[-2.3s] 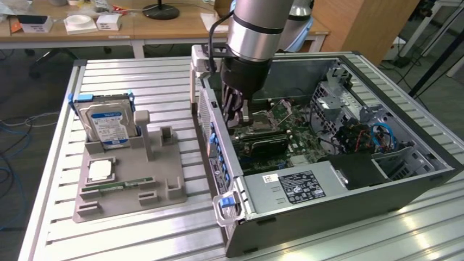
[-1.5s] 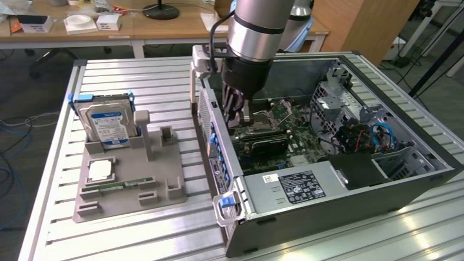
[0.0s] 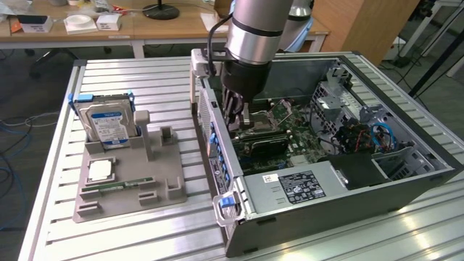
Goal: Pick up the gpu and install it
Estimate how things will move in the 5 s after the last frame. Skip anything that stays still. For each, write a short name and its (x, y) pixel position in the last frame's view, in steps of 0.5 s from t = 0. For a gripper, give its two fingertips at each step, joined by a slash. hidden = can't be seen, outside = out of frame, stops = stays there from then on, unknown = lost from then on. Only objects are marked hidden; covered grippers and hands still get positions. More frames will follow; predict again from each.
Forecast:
gripper: (228, 138)/(228, 138) (228, 138)/(228, 138) (228, 138)/(228, 138) (230, 136)/(230, 136) (237, 135)/(237, 135) (240, 136)/(240, 136) (244, 136)/(244, 136) (245, 136)/(245, 136) (245, 136)/(245, 136) (249, 136)/(249, 136) (252, 135)/(252, 135)

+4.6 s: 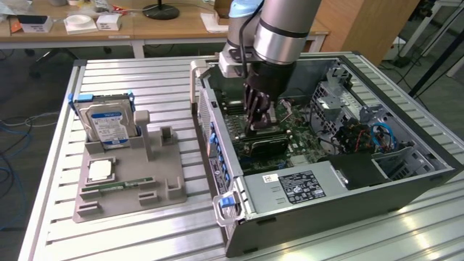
gripper: (249, 135)/(250, 136) (253, 135)/(253, 135) (255, 135)/(255, 135) (255, 135)/(255, 135) (254, 135)/(254, 136) (256, 137)/(256, 137) (258, 138)/(258, 138) (260, 139)/(260, 139) (260, 141)/(260, 141) stops

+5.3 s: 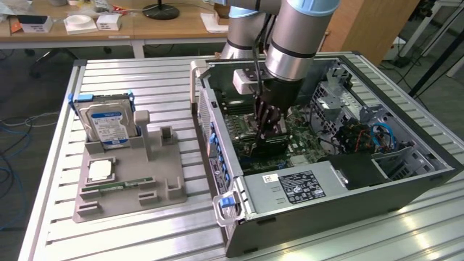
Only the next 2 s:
gripper: (259, 143)/(259, 144) (259, 144)/(259, 144) (260, 141)/(260, 141) (261, 135)/(261, 135) (262, 132)/(262, 133)

